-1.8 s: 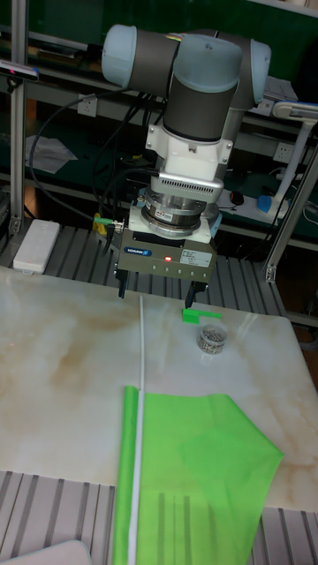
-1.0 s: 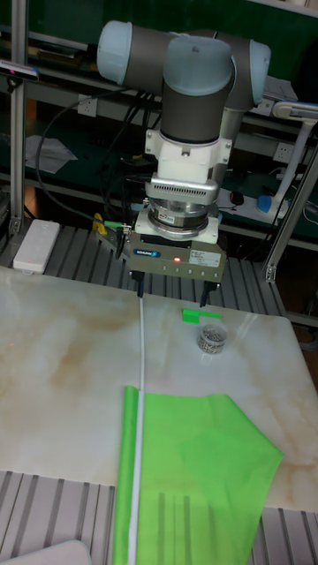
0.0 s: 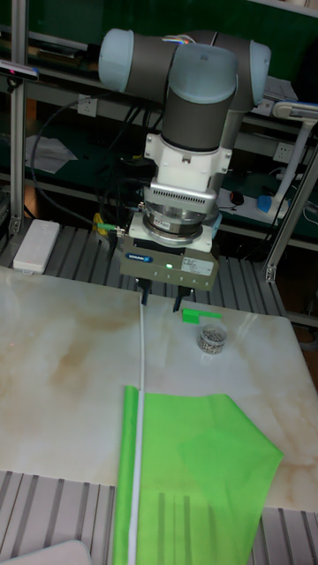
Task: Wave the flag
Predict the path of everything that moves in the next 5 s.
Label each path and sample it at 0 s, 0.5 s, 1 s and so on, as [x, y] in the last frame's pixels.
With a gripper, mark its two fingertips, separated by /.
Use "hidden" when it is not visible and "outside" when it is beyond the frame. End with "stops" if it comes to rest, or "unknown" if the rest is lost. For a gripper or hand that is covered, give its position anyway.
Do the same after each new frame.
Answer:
two-finger robot gripper: [144, 304]/[175, 311] [154, 313]/[172, 317] [163, 321]/[169, 322] [151, 323]/[157, 324] [143, 321]/[150, 323] [140, 320]/[147, 322] [141, 320]/[148, 322] [143, 320]/[150, 322] [143, 323]/[151, 324] [142, 328]/[153, 331] [140, 334]/[154, 337]

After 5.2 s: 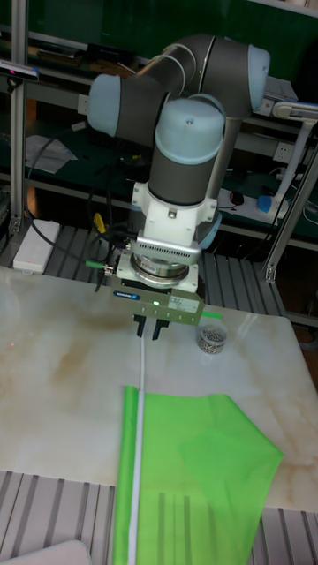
two-finger robot gripper: [140, 337]/[155, 340] [143, 351]/[158, 354] [143, 359]/[158, 361] [142, 365]/[156, 368] [141, 372]/[155, 374] [140, 370]/[154, 373] [139, 369]/[153, 371] [138, 368]/[153, 371] [140, 370]/[154, 372] [141, 371]/[155, 373] [138, 372]/[155, 374]

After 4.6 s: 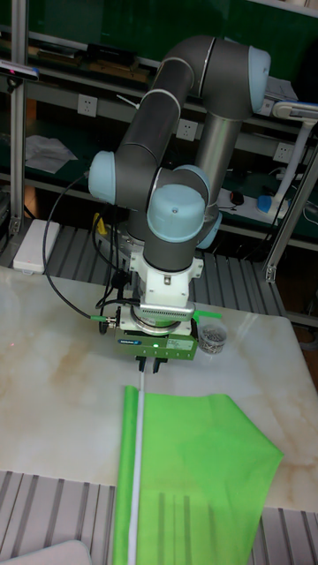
two-finger robot gripper: [141, 371]/[155, 373] [137, 373]/[155, 374] [134, 374]/[155, 376] [131, 375]/[154, 377] [133, 375]/[152, 378] [135, 376]/[151, 378] [135, 376]/[149, 378] [135, 376]/[148, 378] [135, 376]/[146, 378] [136, 376]/[144, 377] [136, 373]/[142, 375]

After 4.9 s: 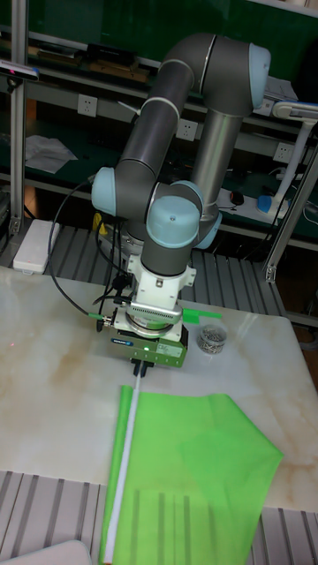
green flag on white pole: [185, 477] [182, 476] [179, 475] [179, 476] [178, 477] [177, 478] [174, 480] [170, 479] [167, 476] [165, 471] [163, 463]
two-finger robot gripper: [136, 375]/[142, 377] [136, 366]/[142, 367] [135, 356]/[142, 357] [136, 354]/[142, 356] [137, 354]/[143, 356] [137, 355]/[144, 357] [136, 358]/[143, 360] [135, 351]/[142, 353] [135, 338]/[142, 340] [138, 324]/[145, 326] [143, 304]/[151, 305]

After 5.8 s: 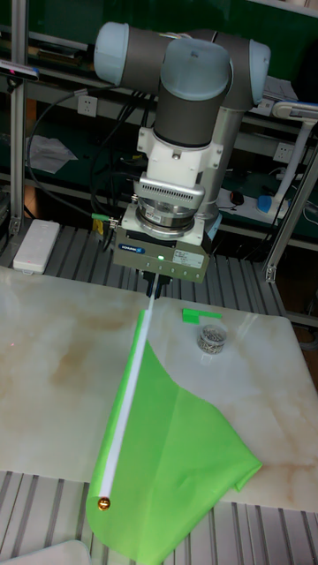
green flag on white pole: [163, 459] [157, 463] [153, 465] [149, 465] [153, 454] [154, 437] [156, 421] [156, 418] [154, 419] [150, 423] [145, 425]
two-finger robot gripper: [149, 297]/[157, 299] [149, 304]/[156, 306] [148, 306]/[155, 308] [147, 304]/[155, 306] [152, 287]/[159, 289] [160, 264]/[168, 266] [169, 240]/[178, 242] [175, 238]/[184, 240] [173, 238]/[181, 240] [164, 240]/[172, 241] [163, 238]/[171, 240]

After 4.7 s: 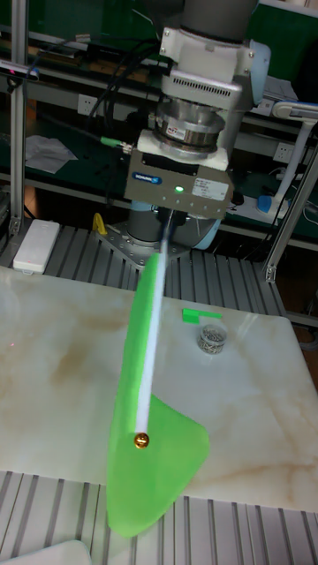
green flag on white pole: [149, 425] [143, 425] [138, 424] [133, 415] [129, 411] [128, 415] [126, 420] [137, 408] [136, 408] [131, 412] [126, 416]
two-finger robot gripper: [161, 240]/[169, 242] [164, 237]/[173, 239] [166, 234]/[174, 236] [160, 235]/[168, 237] [158, 236]/[166, 237] [162, 236]/[170, 238] [165, 237]/[174, 239] [148, 238]/[157, 239] [153, 238]/[161, 238] [162, 236]/[170, 237] [171, 235]/[180, 236]

